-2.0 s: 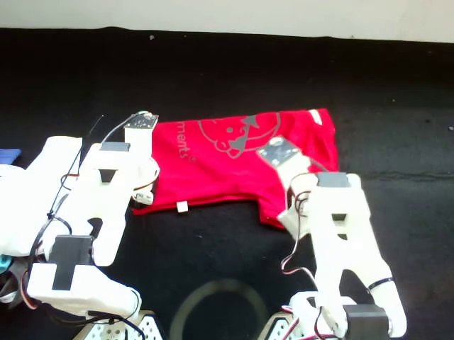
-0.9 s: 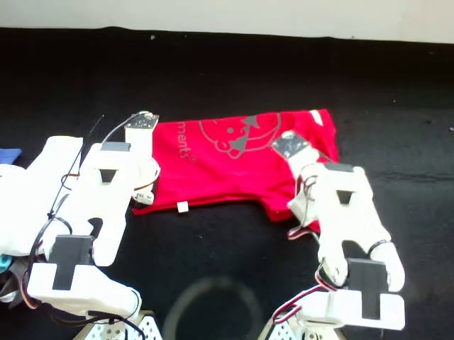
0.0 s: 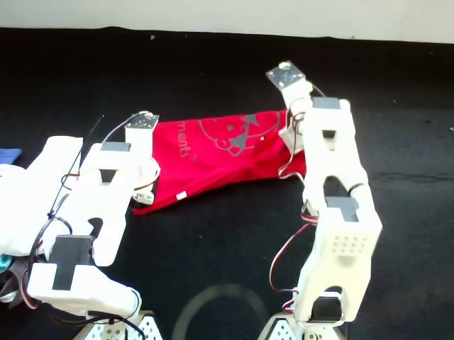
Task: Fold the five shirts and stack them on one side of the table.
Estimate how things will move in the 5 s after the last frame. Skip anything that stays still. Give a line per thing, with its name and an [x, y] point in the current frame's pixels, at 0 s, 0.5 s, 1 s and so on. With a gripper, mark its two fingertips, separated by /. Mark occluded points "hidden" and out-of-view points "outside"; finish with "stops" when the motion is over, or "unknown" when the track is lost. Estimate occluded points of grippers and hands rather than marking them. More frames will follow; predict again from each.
left gripper: [138, 206]/[143, 204] [138, 206]/[143, 204] [138, 206]/[143, 204] [138, 206]/[143, 204] [138, 206]/[143, 204] [138, 206]/[143, 204] [138, 206]/[143, 204] [138, 206]/[143, 204] [138, 206]/[143, 204] [138, 206]/[143, 204] [132, 193]/[142, 185]
right gripper: [294, 148]/[300, 147] [302, 129]/[308, 129] [278, 155]/[285, 154] [243, 141]/[250, 140] [241, 149]/[247, 148] [238, 157]/[245, 155] [244, 159]/[251, 157] [255, 156]/[263, 155] [254, 154]/[261, 153] [252, 166]/[259, 165] [263, 148]/[270, 147]

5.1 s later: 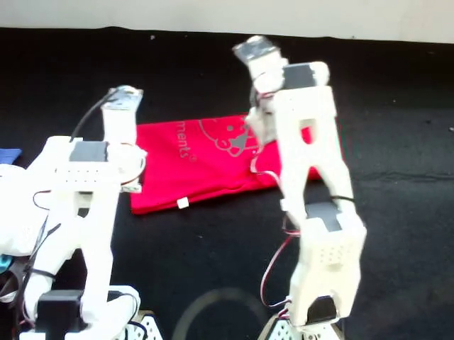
red printed shirt: [231, 157] [231, 157] [231, 157] [210, 161] [184, 167] [194, 162] [214, 156] [229, 150] [229, 151] [230, 153] [231, 155]
left gripper: [130, 189]/[141, 181] [122, 179]/[157, 169] [134, 170]/[155, 168] [116, 172]/[128, 171] [90, 176]/[96, 176] [136, 164]/[141, 164] [199, 149]/[204, 147] [251, 136]/[256, 135] [260, 139]/[264, 137] [261, 145]/[269, 143] [263, 151]/[274, 148]
right gripper: [265, 143]/[272, 142] [312, 158]/[319, 158] [329, 189]/[337, 189] [326, 225]/[335, 225] [320, 262]/[330, 262] [322, 264]/[332, 265] [326, 258]/[337, 259] [328, 253]/[340, 254] stops

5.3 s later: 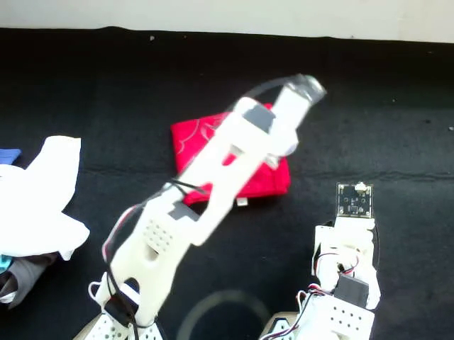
red printed shirt: [232, 156] [232, 156] [230, 155] [228, 156] [228, 156] [228, 156] [228, 156] [228, 156] [228, 154] [241, 145] [294, 127]
left gripper: [264, 155]/[277, 151] [190, 134]/[197, 131] [179, 132]/[185, 130] [165, 123]/[175, 118] [144, 181]/[155, 174] [125, 229]/[133, 225] [122, 239]/[129, 236] stops
right gripper: [328, 253]/[340, 254] [328, 253]/[340, 254] [328, 253]/[340, 254] [328, 254]/[339, 256] [322, 255]/[336, 256] [319, 235]/[338, 234] [304, 174]/[333, 172] [274, 149]/[301, 147] [254, 142]/[272, 140] [268, 135]/[275, 134] [323, 121]/[330, 121]

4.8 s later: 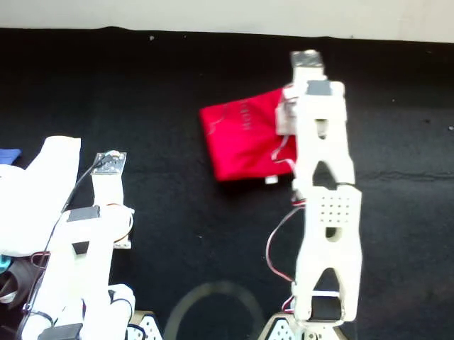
red printed shirt: [259, 135] [346, 115] [357, 119] [362, 120] stops
white shirt: [37, 205] [37, 205] [37, 205] [37, 205] [37, 205] [37, 205] [37, 205] [43, 203] [72, 197] [106, 210] [140, 224]
left gripper: [122, 239]/[129, 236] [122, 239]/[129, 236] [122, 239]/[129, 236] [122, 239]/[129, 236] [121, 239]/[129, 235] [94, 224]/[104, 224] [60, 205]/[72, 209] [75, 198]/[83, 197] [129, 177]/[138, 178] [152, 192]/[166, 195] [175, 207]/[194, 211]
right gripper: [289, 125]/[296, 125] [375, 115]/[382, 116] [384, 124]/[394, 125] [397, 113]/[414, 115] [394, 112]/[412, 115] [381, 128]/[399, 129] [352, 161]/[371, 159] [317, 212]/[334, 206] [311, 231]/[327, 224] [309, 232]/[325, 227] [308, 234]/[324, 229]

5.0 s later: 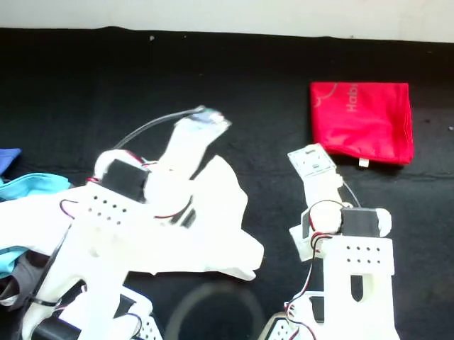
white shirt: [140, 224] [140, 224] [140, 224] [140, 223] [140, 219] [139, 212] [143, 207] [147, 202] [211, 159] [237, 146] [228, 158]
left gripper: [175, 207]/[194, 211] [167, 213]/[183, 217] [158, 220]/[172, 223] [146, 213]/[157, 215] [117, 164]/[126, 164] [101, 155]/[108, 155] [112, 152]/[118, 152] [122, 149]/[129, 150] [145, 122]/[152, 123] [143, 123]/[151, 124] [124, 149]/[131, 148]
right gripper: [308, 234]/[324, 229] [308, 234]/[324, 229] [308, 234]/[324, 229] [305, 233]/[322, 228] [278, 235]/[298, 226] [229, 254]/[249, 236] [251, 235]/[265, 223] [273, 216]/[281, 211] [326, 145]/[333, 141] [323, 110]/[332, 106] [279, 108]/[287, 104]

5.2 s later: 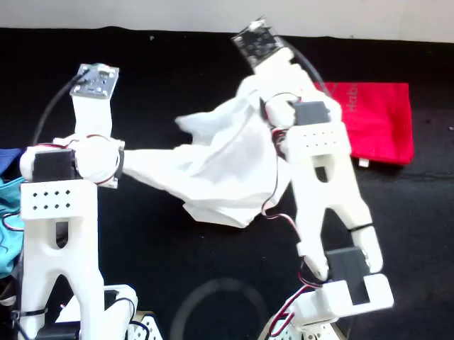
white shirt: [224, 163] [227, 168] [223, 167] [222, 165] [221, 163] [222, 158] [222, 167] [223, 177] [223, 178] [221, 179] [219, 179]
left gripper: [116, 159]/[123, 157] [118, 174]/[125, 173] [109, 168]/[115, 167] [104, 163]/[111, 162] [103, 160]/[109, 158] [103, 161]/[109, 160] [107, 188]/[114, 186] [113, 210]/[121, 209] [116, 215]/[124, 213] stops
right gripper: [262, 107]/[270, 103] [248, 110]/[272, 105] [239, 146]/[262, 137] [230, 179]/[247, 171] [220, 211]/[230, 205] [237, 197]/[244, 193] [267, 200]/[274, 197] [277, 218]/[284, 214] [272, 226]/[280, 222] [262, 236]/[271, 230] [253, 246]/[263, 239]

